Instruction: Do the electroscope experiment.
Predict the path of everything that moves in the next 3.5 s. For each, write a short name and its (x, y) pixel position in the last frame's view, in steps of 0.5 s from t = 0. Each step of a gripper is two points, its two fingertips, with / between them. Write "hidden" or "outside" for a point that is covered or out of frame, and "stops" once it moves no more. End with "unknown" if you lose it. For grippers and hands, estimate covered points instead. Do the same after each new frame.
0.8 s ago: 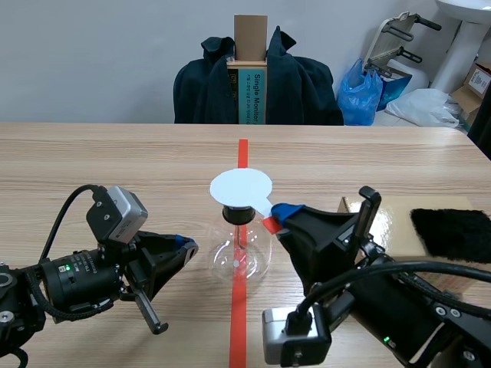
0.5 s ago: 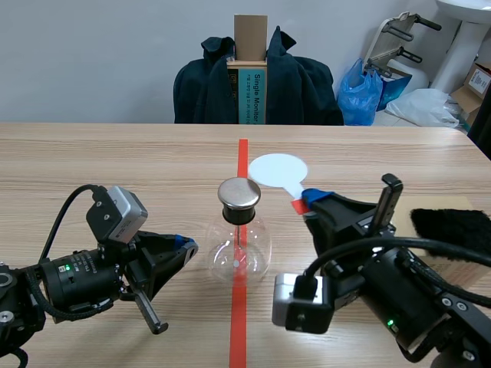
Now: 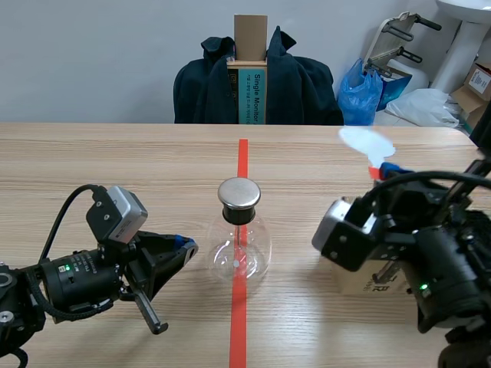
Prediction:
white round paddle with red-taped handle: (368, 146) (390, 194) (387, 236) (393, 251) stops
robot's left gripper: (191, 244)/(191, 244) (191, 244)/(191, 244) (180, 249)/(180, 249) (92, 223)/(134, 308) (92, 221)/(134, 303) (92, 222)/(133, 304) (91, 219)/(136, 299) (91, 219)/(135, 299)
robot's right gripper: (380, 173)/(381, 172) (407, 224)/(408, 223) (404, 267)/(405, 266) (403, 302)/(415, 258) (428, 332)/(470, 267) (464, 197)/outside (355, 176)/(441, 98) (346, 202)/(419, 129)

